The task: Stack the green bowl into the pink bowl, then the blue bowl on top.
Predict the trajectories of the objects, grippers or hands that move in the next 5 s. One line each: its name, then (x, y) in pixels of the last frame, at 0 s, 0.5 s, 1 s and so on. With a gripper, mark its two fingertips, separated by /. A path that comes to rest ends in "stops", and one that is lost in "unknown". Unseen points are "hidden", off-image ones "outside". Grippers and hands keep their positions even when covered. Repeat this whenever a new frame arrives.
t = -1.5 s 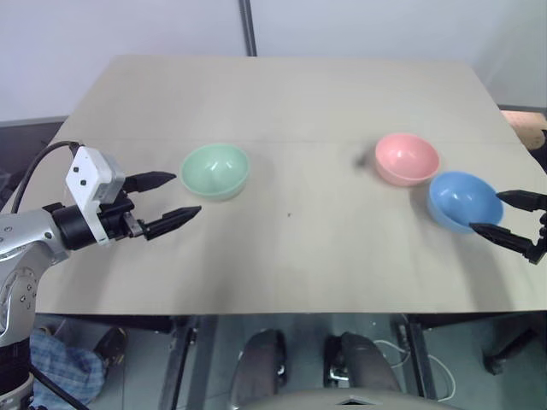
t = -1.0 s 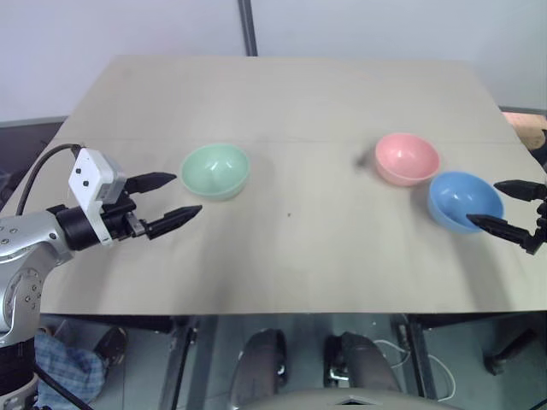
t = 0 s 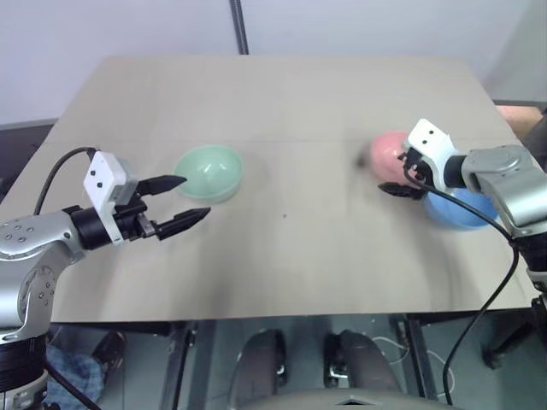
pink bowl: (405, 159) (388, 160) (371, 161) (307, 189) (291, 200) stops
green bowl: (210, 173) (210, 173) (210, 173) (210, 173) (210, 173) (210, 173) (210, 173) (210, 173) (210, 167) (210, 139) (232, 120)
left gripper: (187, 179)/(211, 208) (190, 179)/(213, 208) (193, 178)/(216, 208) (193, 178)/(216, 209) (193, 178)/(216, 210) (189, 176)/(213, 207) (190, 168)/(215, 198) (216, 167)/(235, 200) (224, 179)/(244, 207) (226, 163)/(237, 179) (245, 153)/(249, 163)
right gripper: (397, 157)/(378, 186) (379, 166)/(364, 187) (361, 176)/(350, 187) (298, 208)/(291, 219) (302, 209)/(287, 238) (347, 173)/(330, 210) (419, 166)/(398, 201) (438, 158)/(413, 193) stops

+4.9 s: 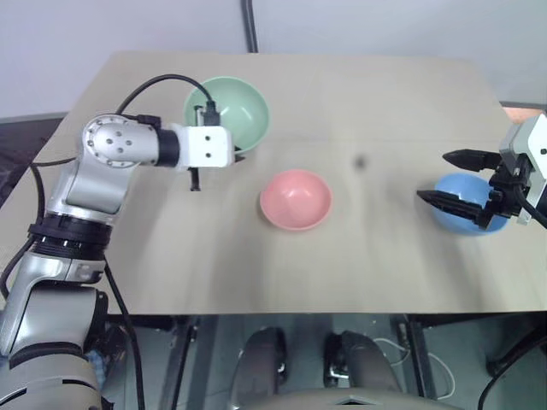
green bowl: (227, 115) (254, 139) (282, 163) (293, 190) (291, 196) stops
blue bowl: (464, 202) (464, 202) (464, 202) (464, 202) (464, 202) (461, 202) (460, 208) (456, 206) (451, 203) (425, 168) (376, 138)
left gripper: (240, 149)/(245, 158) (264, 170)/(265, 181) (288, 191)/(285, 203) (312, 194)/(301, 222) (275, 127)/(279, 160) (222, 149)/(231, 178) (207, 157)/(216, 187) (207, 156)/(215, 186) (206, 154)/(214, 185) (207, 156)/(214, 187) (208, 158)/(215, 190)
right gripper: (442, 156)/(416, 192) (441, 158)/(416, 193) (441, 159)/(415, 193) (441, 160)/(415, 194) (453, 168)/(426, 199) (469, 194)/(443, 222) (464, 216)/(445, 240) (461, 220)/(444, 239) (458, 225)/(444, 238) (426, 197)/(414, 208) (374, 173)/(363, 182)

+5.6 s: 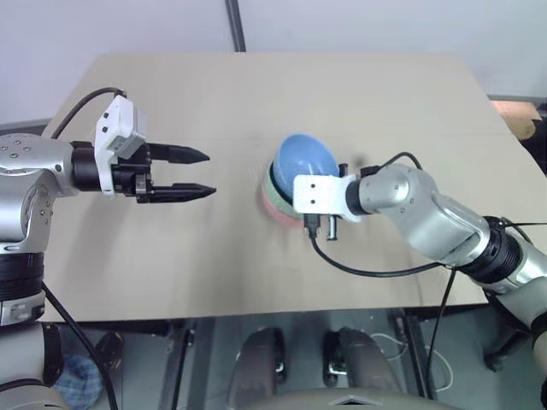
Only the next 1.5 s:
blue bowl: (306, 171) (297, 183) (292, 188) (294, 190)
left gripper: (210, 158)/(217, 190) (213, 159)/(219, 190) (210, 164)/(216, 194) (202, 173)/(209, 201)
right gripper: (309, 200)/(303, 210) (303, 205)/(299, 217) (338, 181)/(329, 205) (408, 155)/(394, 181)

